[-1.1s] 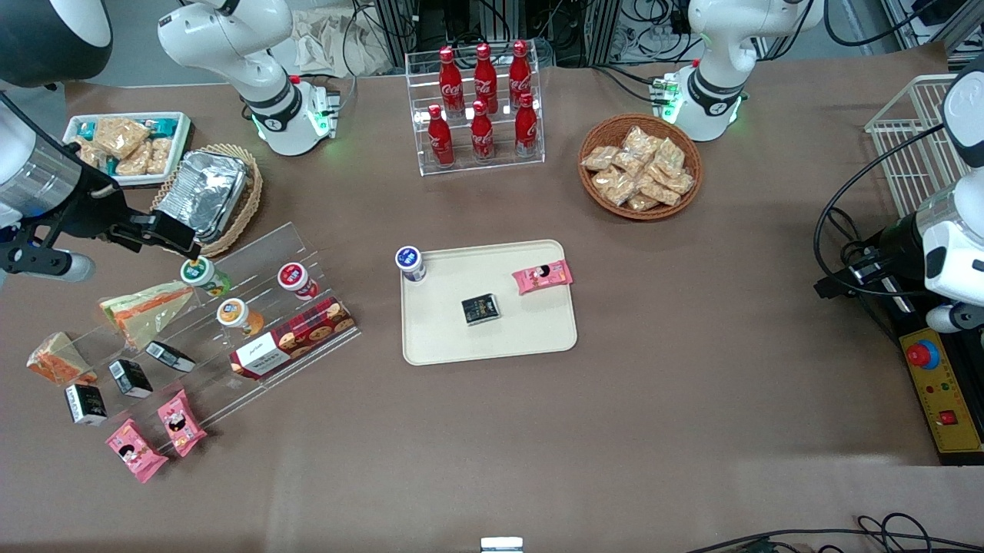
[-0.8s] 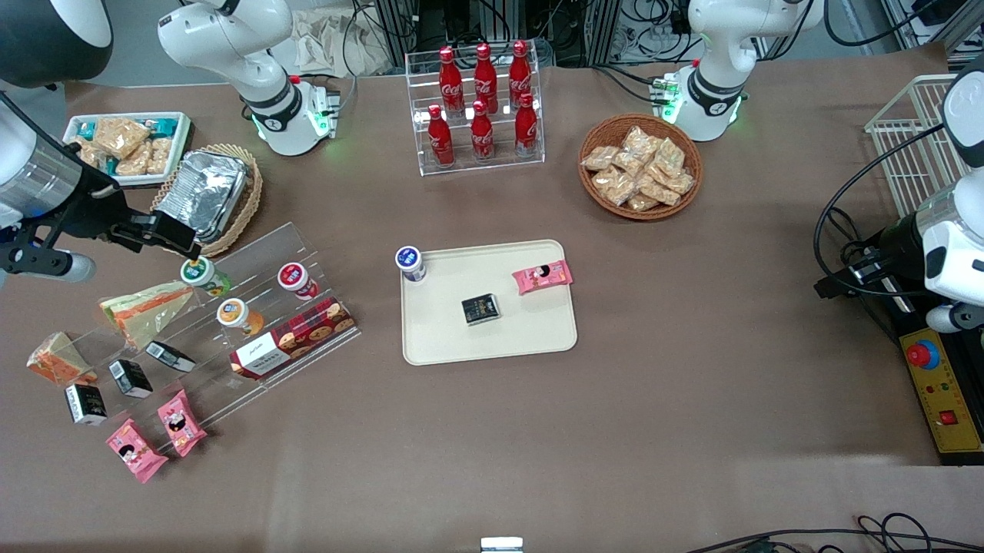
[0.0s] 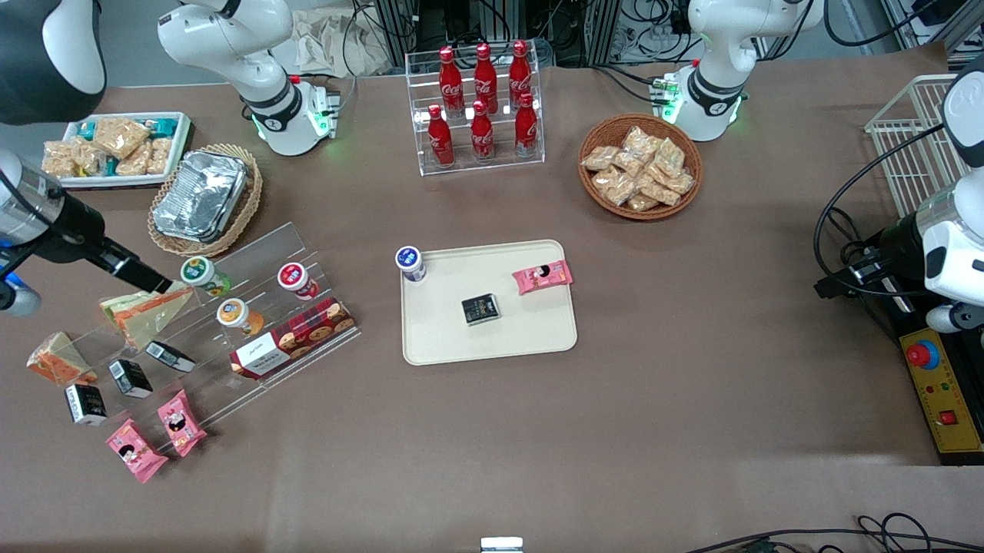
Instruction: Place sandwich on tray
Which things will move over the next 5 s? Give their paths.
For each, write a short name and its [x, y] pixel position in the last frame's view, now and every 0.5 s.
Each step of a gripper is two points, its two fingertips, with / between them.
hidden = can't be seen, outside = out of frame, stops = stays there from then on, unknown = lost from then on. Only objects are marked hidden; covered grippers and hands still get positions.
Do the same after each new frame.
wrapped triangular sandwich: [146, 312] [146, 312] [146, 312] [146, 312] [146, 312] [146, 312] [147, 312] [150, 314] [152, 313] [169, 304] [283, 312]
gripper: [127, 258]/[167, 287] [114, 269]/[138, 312] [86, 287]/[107, 328] [79, 308]/[105, 344] [89, 310]/[115, 344] [103, 310]/[129, 342] [108, 304]/[133, 335] [116, 317]/[126, 327] [104, 314]/[109, 318] [118, 308]/[122, 312] [249, 308]/[251, 313]

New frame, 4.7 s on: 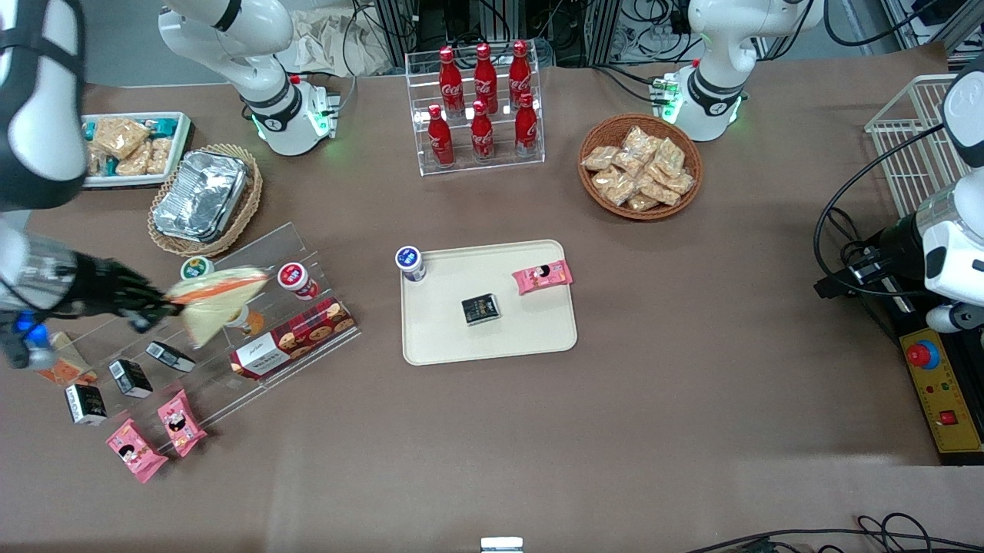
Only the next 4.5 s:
wrapped triangular sandwich: [215, 301] [348, 322] [462, 330] [477, 338] stops
gripper: [177, 305]/[181, 310] [315, 322]/[318, 328] [436, 329]/[437, 335] [455, 333]/[455, 338] [456, 342]/[456, 347] [462, 334]/[463, 345] [449, 309]/[457, 347] [424, 271]/[438, 315] [321, 258]/[357, 293] [213, 273]/[261, 291]

